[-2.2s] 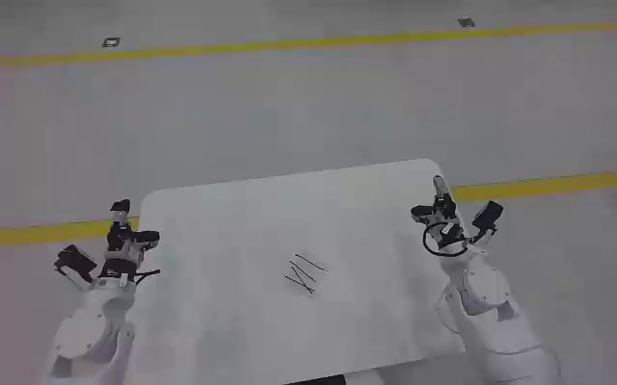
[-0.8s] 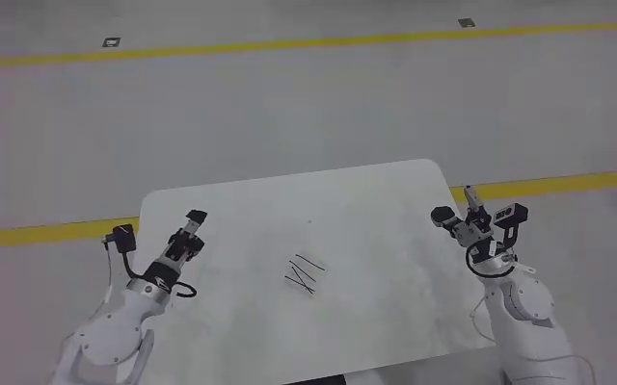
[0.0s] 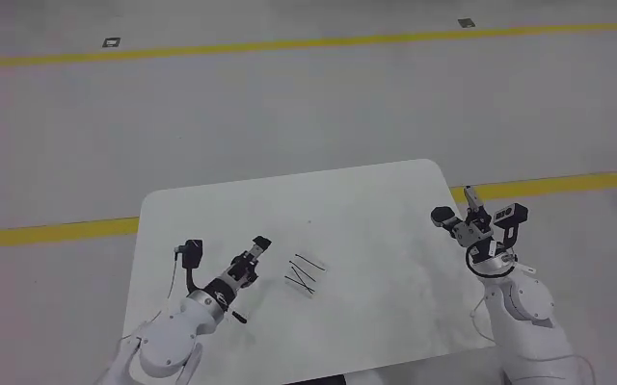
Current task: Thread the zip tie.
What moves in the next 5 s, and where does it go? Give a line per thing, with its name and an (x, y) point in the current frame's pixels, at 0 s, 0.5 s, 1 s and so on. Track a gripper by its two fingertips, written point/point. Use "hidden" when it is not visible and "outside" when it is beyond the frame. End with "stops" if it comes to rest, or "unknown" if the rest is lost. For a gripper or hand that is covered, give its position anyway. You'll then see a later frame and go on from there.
robot's left gripper: (252, 268)/(268, 237) (276, 283)/(300, 256) (279, 296)/(307, 270) (286, 294)/(315, 269) (286, 279)/(323, 264) (291, 275)/(332, 266) (280, 277)/(330, 271) (277, 272)/(328, 267) (263, 276)/(309, 269) (274, 276)/(300, 273) (288, 277)/(297, 277)

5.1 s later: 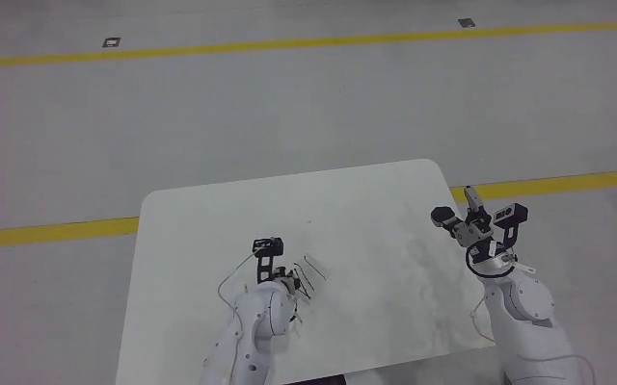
black zip tie: (306, 276) (308, 272) (314, 269) (317, 269) (315, 267) (313, 266) (312, 266) (312, 266) (312, 266) hidden hidden
black zip tie: (315, 269) (320, 265) (327, 264) (330, 264) (328, 264) stops
black zip tie: (302, 284) (306, 280) (312, 277) (315, 275) (314, 274) (312, 273) (311, 273) (310, 273) (309, 273) hidden hidden
black zip tie: (298, 288) (302, 285) (307, 282) (311, 281) hidden hidden hidden hidden hidden hidden hidden
clear plastic bag: (308, 278) (312, 275) (318, 273) (320, 272) (317, 271) (315, 270) stops
robot's left gripper: (292, 277)/(294, 276) (297, 269)/(298, 269) (304, 267)/(306, 267) (309, 267)/(310, 267) (307, 262)/(309, 262) (302, 261)/(303, 262) (282, 254)/(322, 264) (282, 259)/(334, 265) (295, 268)/(343, 261) (301, 266)/(349, 260) (310, 260)/(341, 257)

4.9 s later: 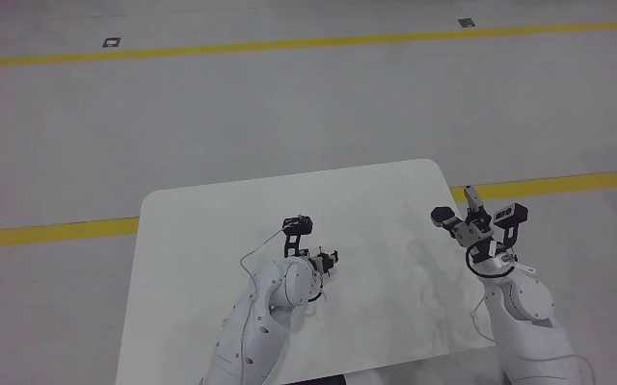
black zip tie: hidden (311, 261) (311, 261) (311, 261) (311, 261) (311, 261) (313, 262) (317, 265) (322, 270) (332, 271) (336, 274)
robot's left gripper: (308, 260)/(344, 257) (305, 257)/(331, 255) (311, 259)/(328, 258) (310, 259)/(324, 259) (309, 259)/(321, 258) (311, 260)/(317, 260) (315, 264)/(317, 264) (316, 259)/(317, 259) (331, 272)/(332, 272) (338, 271)/(338, 271) (343, 277)/(344, 277)
robot's right gripper: (470, 186)/(434, 211) (470, 186)/(434, 211) (470, 186)/(434, 211) (470, 186)/(434, 211) (470, 186)/(434, 211) (470, 186)/(434, 211) (470, 186)/(434, 211) (470, 186)/(434, 211) (470, 186)/(434, 211) (453, 193)/(418, 214) (432, 216)/(397, 238)

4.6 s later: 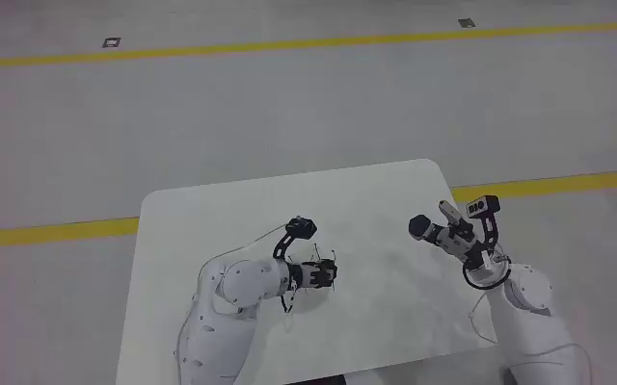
black zip tie: (335, 271) (336, 274) (347, 283) (351, 289) (350, 289) (348, 288) (346, 288) (344, 290) (347, 280) (349, 270) (351, 258)
robot's left gripper: (340, 272)/(340, 272) (342, 277)/(343, 277) (355, 289)/(356, 289) (361, 295)/(361, 296) (359, 289)/(359, 289) (355, 290)/(355, 290) (353, 291)/(353, 291) (350, 292)/(350, 292) (349, 294)/(349, 294) (345, 283)/(354, 285) (328, 264)/(351, 269)
robot's right gripper: (444, 202)/(409, 223) (432, 216)/(396, 237) (394, 236)/(369, 259) (375, 244)/(357, 267) (369, 248)/(353, 270) (355, 254)/(347, 266) (350, 258)/(344, 267) (345, 263)/(342, 268) (342, 269)/(342, 269) (348, 262)/(348, 263) (358, 236)/(358, 237)

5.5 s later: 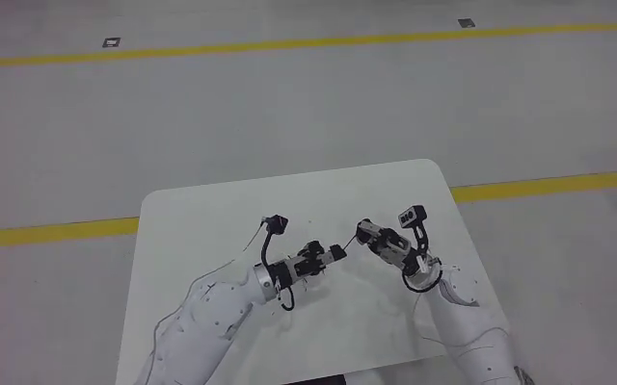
black zip tie: (350, 242) (346, 239) (341, 237) hidden hidden hidden hidden hidden (329, 231) hidden hidden
robot's left gripper: (324, 249)/(343, 249) (325, 242)/(343, 241) (324, 241)/(341, 235) (330, 236)/(341, 232) (331, 235)/(341, 231) (331, 235)/(341, 231) (330, 233)/(338, 229) (327, 232)/(336, 228) (328, 230)/(332, 228) stops
robot's right gripper: (358, 223)/(358, 224) (351, 218)/(351, 218) (344, 217)/(344, 218) (337, 221)/(336, 221) (335, 224)/(335, 224) stops

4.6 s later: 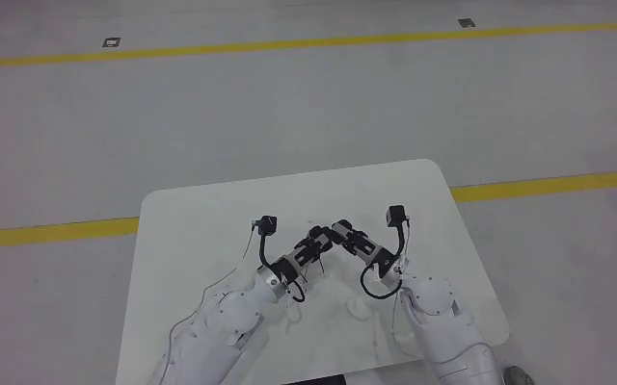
black zip tie: hidden hidden (319, 234) (309, 237) (264, 238) (236, 242) (231, 243) stops
robot's left gripper: (329, 231)/(333, 228) (329, 230)/(329, 229) (324, 228)/(324, 228) (317, 227)/(317, 227) (259, 229)/(259, 229) (243, 233)/(243, 233) (235, 236)/(235, 236) stops
robot's right gripper: (332, 226)/(332, 226) (333, 226)/(333, 226) (360, 216)/(353, 234) (365, 216)/(354, 239) (330, 229)/(333, 249) (328, 231)/(332, 250) (310, 244)/(325, 254) (300, 261)/(320, 259) (285, 259)/(309, 255) (281, 264)/(302, 260) (283, 266)/(299, 262)

